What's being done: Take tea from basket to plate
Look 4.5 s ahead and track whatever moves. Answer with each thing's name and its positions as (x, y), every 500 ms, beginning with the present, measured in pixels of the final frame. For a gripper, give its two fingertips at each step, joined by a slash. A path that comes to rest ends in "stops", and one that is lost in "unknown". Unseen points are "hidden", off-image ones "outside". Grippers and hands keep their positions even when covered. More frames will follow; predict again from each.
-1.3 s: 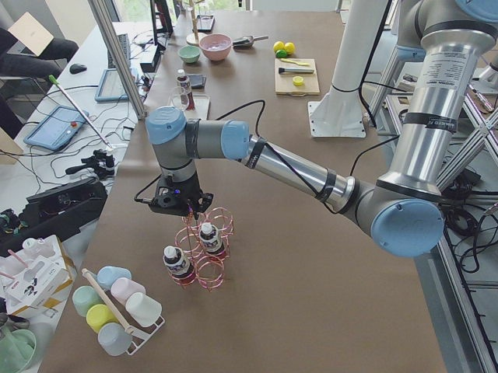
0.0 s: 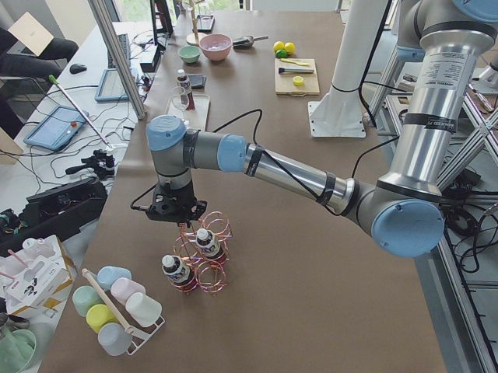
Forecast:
robot's left gripper: (189, 226)/(181, 225) (193, 225)/(176, 223) (199, 217)/(169, 212) (207, 193)/(175, 189) (222, 187)/(191, 185) (255, 212)/(227, 201) (274, 252)/(253, 231) (265, 304)/(251, 276) (253, 321)/(244, 290) (245, 316)/(240, 285)

